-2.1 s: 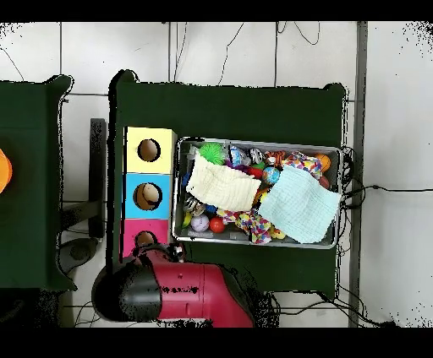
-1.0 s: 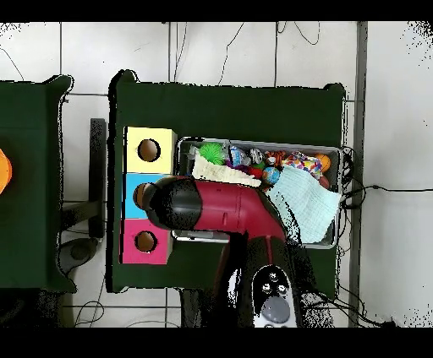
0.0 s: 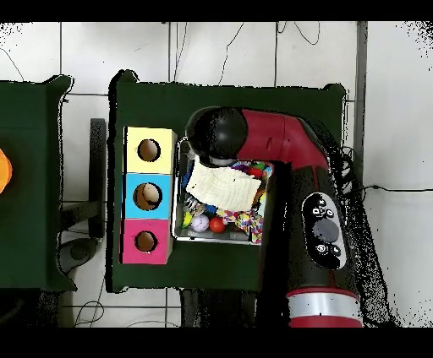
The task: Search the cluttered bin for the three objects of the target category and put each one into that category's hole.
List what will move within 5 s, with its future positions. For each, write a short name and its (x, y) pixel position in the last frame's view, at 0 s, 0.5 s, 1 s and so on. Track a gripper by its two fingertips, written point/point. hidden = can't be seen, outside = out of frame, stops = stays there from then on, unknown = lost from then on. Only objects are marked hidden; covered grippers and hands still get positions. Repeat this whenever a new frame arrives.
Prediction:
robot gripper: (227, 155)/(219, 141) (235, 138)/(227, 124) (240, 130)/(232, 116) (244, 128)/(236, 114) (251, 128)/(243, 114) (266, 132)/(257, 118) (266, 137)/(257, 124) (259, 145)/(250, 133) (252, 154)/(243, 143) (248, 160)/(239, 148) (252, 160)/(242, 149)

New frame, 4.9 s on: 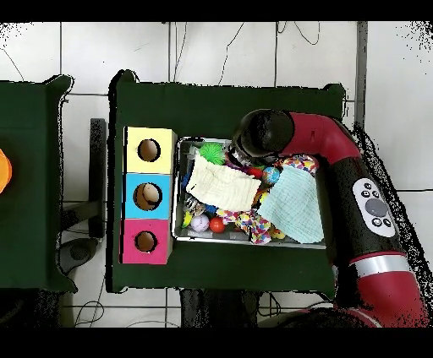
robot gripper: (251, 160)/(242, 149) (256, 161)/(246, 149) (255, 162)/(246, 150) (256, 163)/(247, 151) (262, 166)/(253, 155) (271, 171)/(261, 159) (263, 170)/(253, 159) (245, 170)/(236, 158) (244, 170)/(234, 159) (242, 170)/(233, 158) (240, 167)/(232, 154)

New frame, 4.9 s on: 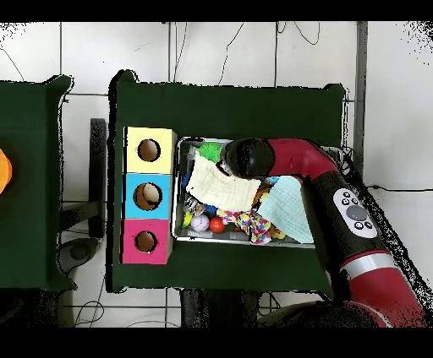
green spiky ball: (211, 153) (210, 153) (210, 153) (209, 154) (207, 154) (204, 155) (200, 156) (200, 158) (202, 158) stops
cream cloth: (223, 186) (223, 186) (223, 186) (222, 186) (221, 187) (220, 187) (219, 187) (219, 188) (220, 188) (217, 189) (215, 191)
robot gripper: (240, 168)/(231, 155) (237, 166)/(232, 151) (233, 164)/(235, 149) (227, 163)/(233, 150) (220, 163)/(230, 151) (210, 163)/(222, 152) (201, 166)/(214, 156) (194, 172)/(208, 163) (190, 183)/(204, 176) (185, 203)/(200, 198) (178, 226)/(193, 223)

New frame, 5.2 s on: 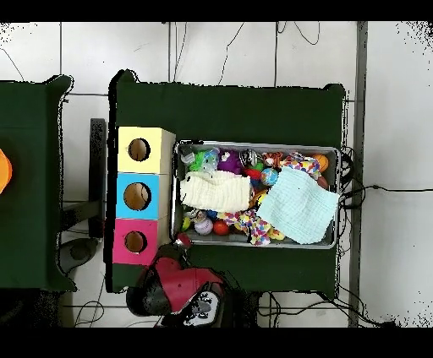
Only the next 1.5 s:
robot gripper: (175, 234)/(190, 233) (162, 247)/(177, 248) (133, 288)/(148, 292) outside

